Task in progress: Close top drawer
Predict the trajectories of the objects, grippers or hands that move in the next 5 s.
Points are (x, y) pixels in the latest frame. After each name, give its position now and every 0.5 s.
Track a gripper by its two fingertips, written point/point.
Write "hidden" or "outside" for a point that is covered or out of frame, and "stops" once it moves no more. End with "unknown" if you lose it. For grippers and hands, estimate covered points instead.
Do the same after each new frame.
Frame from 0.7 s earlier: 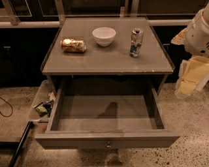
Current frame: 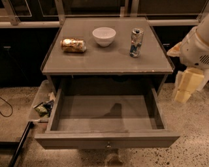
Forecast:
grey wooden drawer: (107, 114) (107, 114) (107, 114) (107, 114) (107, 114) (107, 114) (107, 114) (107, 114) (107, 114) (107, 114) (107, 110)
yellow-fingered robot gripper: (167, 54)/(179, 101) (163, 81)/(173, 122) (163, 106)/(168, 130) (165, 123)/(164, 133) (164, 131)/(165, 136) (160, 135)/(161, 140) (153, 138)/(155, 143) (146, 140)/(148, 145) (139, 143)/(141, 148) (139, 143)/(140, 148) (138, 134)/(142, 153)

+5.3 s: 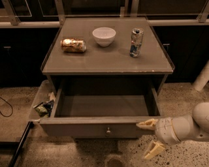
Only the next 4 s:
grey wooden drawer: (107, 106) (107, 100) (107, 99) (107, 96) (107, 93) (107, 93) (107, 93) (107, 87) (107, 87)
yellow-fingered robot gripper: (136, 125)/(144, 158) (135, 118)/(137, 136) (136, 115)/(137, 119) (139, 111)/(139, 114) (141, 106)/(141, 110) (141, 106)/(141, 110) (141, 103)/(141, 117) (145, 90)/(150, 127) (146, 89)/(153, 128)

